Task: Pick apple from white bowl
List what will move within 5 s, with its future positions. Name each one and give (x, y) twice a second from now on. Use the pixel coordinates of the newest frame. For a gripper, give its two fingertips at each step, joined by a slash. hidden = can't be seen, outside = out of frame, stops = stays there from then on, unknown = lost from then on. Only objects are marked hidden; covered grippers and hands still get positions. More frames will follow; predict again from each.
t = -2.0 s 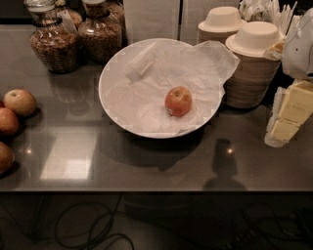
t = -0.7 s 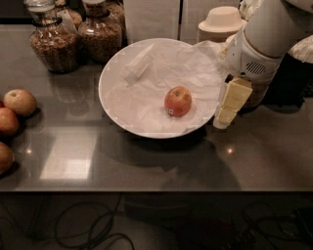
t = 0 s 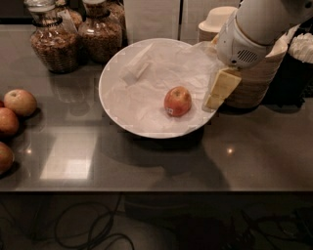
robot gripper: (208, 110)/(205, 48) (201, 112)/(198, 51) (194, 121)/(190, 60) (189, 128)/(184, 67) (181, 127)/(178, 68) (178, 114)/(174, 56) (180, 114)/(176, 54) (178, 114)/(175, 56) (177, 114)/(176, 62) (177, 114)/(177, 60) (181, 114)/(180, 53)

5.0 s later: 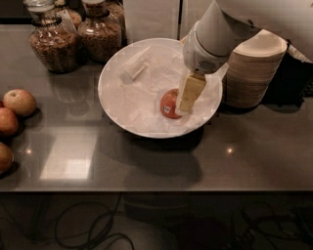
robot gripper: (181, 114)/(180, 53) (179, 114)/(177, 54) (178, 112)/(176, 55) (177, 117)/(177, 61) (177, 123)/(177, 67) (175, 122)/(176, 69) (174, 122)/(174, 73) (171, 119)/(171, 76) (170, 115)/(170, 82) (169, 113)/(169, 85) (170, 114)/(169, 86)

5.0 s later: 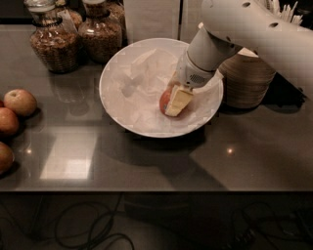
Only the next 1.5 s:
red apple with sticker: (173, 102) (173, 97) (173, 88) (172, 81)
white paper liner: (164, 90) (164, 88) (163, 85) (161, 82)
robot gripper: (170, 114)/(169, 86) (171, 109)/(169, 81) (171, 101)/(168, 71) (172, 95)/(168, 62)

